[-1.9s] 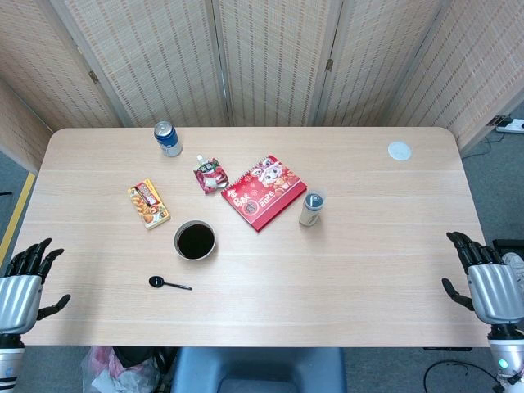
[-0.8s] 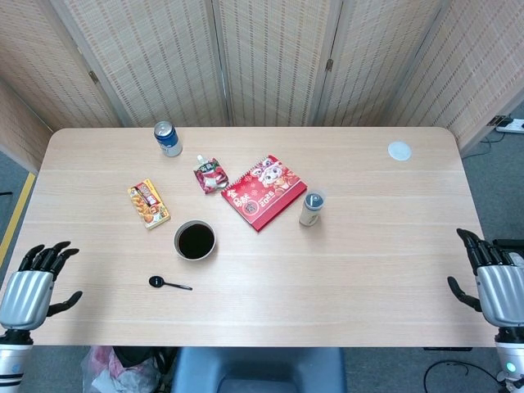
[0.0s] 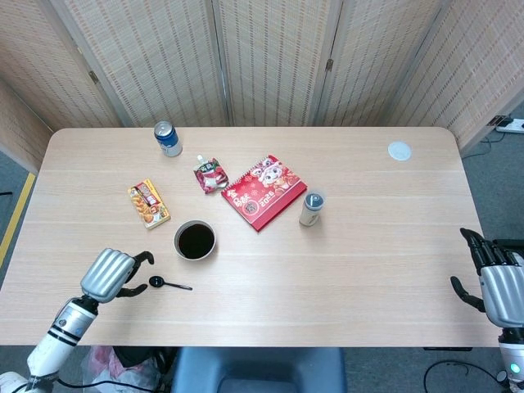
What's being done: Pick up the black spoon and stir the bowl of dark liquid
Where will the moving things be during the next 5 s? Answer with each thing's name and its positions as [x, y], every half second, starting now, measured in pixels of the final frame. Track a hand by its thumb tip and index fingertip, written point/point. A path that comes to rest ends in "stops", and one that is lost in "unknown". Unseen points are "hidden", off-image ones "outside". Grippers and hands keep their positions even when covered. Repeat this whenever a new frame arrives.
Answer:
black spoon: [168, 283] [168, 283] [168, 283] [168, 283] [168, 283] [168, 283] [168, 283] [168, 283] [167, 283] [167, 281] [165, 271]
left hand: [147, 285]/[152, 264] [167, 291]/[172, 275] [174, 292]/[177, 281] [176, 290]/[178, 282] [177, 290]/[180, 283] [178, 288]/[181, 283] [180, 287]/[182, 283] [180, 287]/[182, 283] [179, 287]/[181, 284] [177, 285]/[178, 281] [175, 274]/[176, 270]
right hand: [452, 277]/[460, 228] [451, 278]/[458, 229] [453, 279]/[462, 231] [456, 278]/[464, 230] [458, 279]/[467, 231] [460, 280]/[470, 232] [462, 281]/[472, 233] stops

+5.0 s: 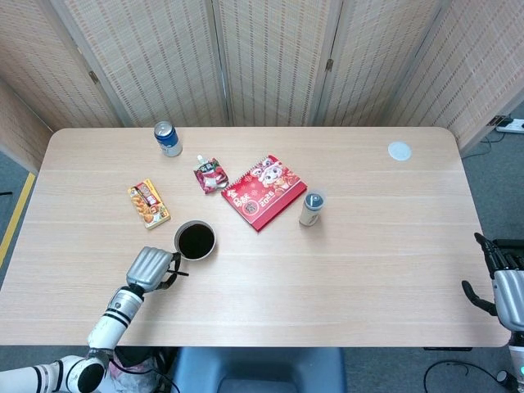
black spoon: [165, 271] [171, 239] [196, 237] [199, 238] [196, 241] [200, 240] [194, 241] [198, 242] [192, 236] stops
left hand: [175, 274]/[176, 270] [180, 239]/[181, 234] [205, 234]/[206, 229] [208, 235]/[209, 230] [205, 240]/[207, 235] [210, 238]/[211, 233] [203, 239]/[204, 234] [208, 241]/[209, 236] [201, 234]/[202, 229] stops
right hand: [463, 282]/[475, 233] [463, 282]/[476, 234] [467, 283]/[478, 235] [467, 282]/[479, 235] [466, 282]/[478, 234] [468, 283]/[481, 235] [468, 283]/[481, 235] [469, 282]/[482, 235] [468, 281]/[481, 233] [471, 282]/[485, 234] [472, 282]/[486, 234]

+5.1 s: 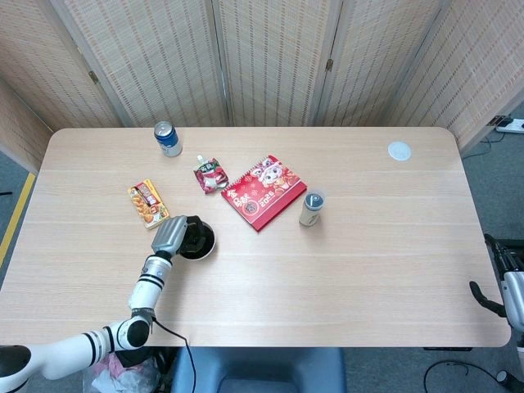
black spoon: [190, 237] [201, 242] [192, 238] [201, 243] [191, 237] [197, 238] [194, 239] [193, 237] [192, 238] [193, 240] [201, 240]
left hand: [201, 237]/[202, 232] [211, 241]/[213, 236] [202, 238]/[204, 233] [210, 242]/[212, 237] [201, 236]/[202, 231] [207, 236]/[209, 231] [203, 239]/[205, 234] [201, 236]/[203, 231] [202, 237]/[203, 232] [199, 240]/[199, 227] [184, 243]/[178, 203]
right hand: [472, 282]/[485, 234] [475, 284]/[490, 237] [473, 283]/[487, 236] [474, 284]/[489, 237] [472, 281]/[486, 233] [473, 282]/[487, 235] [468, 284]/[480, 236] [458, 290]/[464, 241] [450, 291]/[453, 243] [449, 289]/[453, 240] [450, 287]/[454, 239]

